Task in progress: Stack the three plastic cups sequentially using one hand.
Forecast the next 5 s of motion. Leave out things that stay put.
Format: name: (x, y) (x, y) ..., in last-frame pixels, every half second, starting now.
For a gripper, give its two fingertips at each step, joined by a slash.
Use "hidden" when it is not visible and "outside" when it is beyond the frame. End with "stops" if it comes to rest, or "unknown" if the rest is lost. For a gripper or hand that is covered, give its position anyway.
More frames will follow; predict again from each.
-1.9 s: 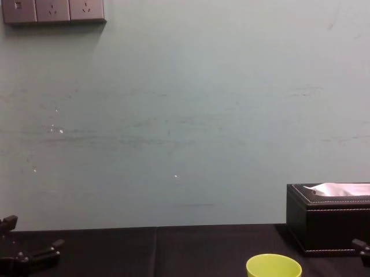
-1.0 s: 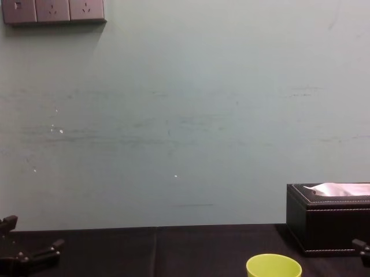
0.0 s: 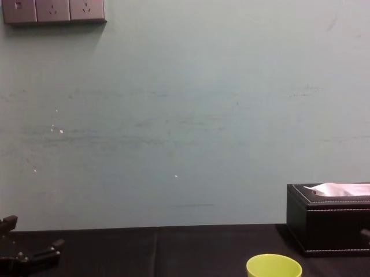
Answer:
right gripper: (362, 233)/(369, 220) outside outside outside outside outside outside outside outside outside (316, 254)/(342, 239)

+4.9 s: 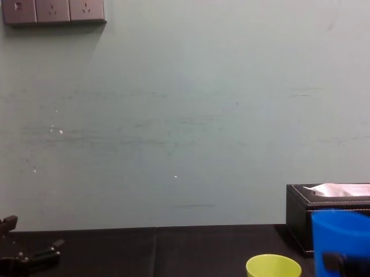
blue plastic cup: (342, 248) (300, 220) (288, 225) (277, 229) (273, 236) (271, 241) (273, 265) (274, 271) stops
right gripper: (325, 261)/(350, 246) (283, 224)/(308, 212) (271, 229)/(296, 217) (260, 234)/(284, 222) (255, 242)/(280, 229) (254, 250)/(279, 235) (250, 252)/(285, 233) (249, 244)/(287, 225) (255, 223)/(292, 204) (330, 265)/(364, 247) outside

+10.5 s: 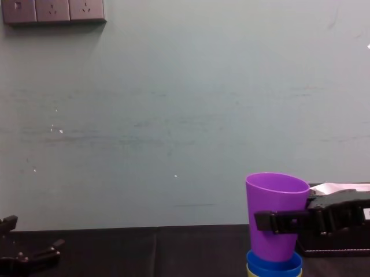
purple plastic cup: (276, 215) (279, 222) (280, 230) (276, 244) (274, 261) (274, 267) stops
right gripper: (257, 221)/(283, 208) (261, 229)/(287, 216) (262, 238)/(287, 224) (259, 245)/(287, 229) (257, 244)/(290, 226) (293, 224)/(331, 208) (333, 245)/(365, 230) (341, 268)/(369, 253) stops

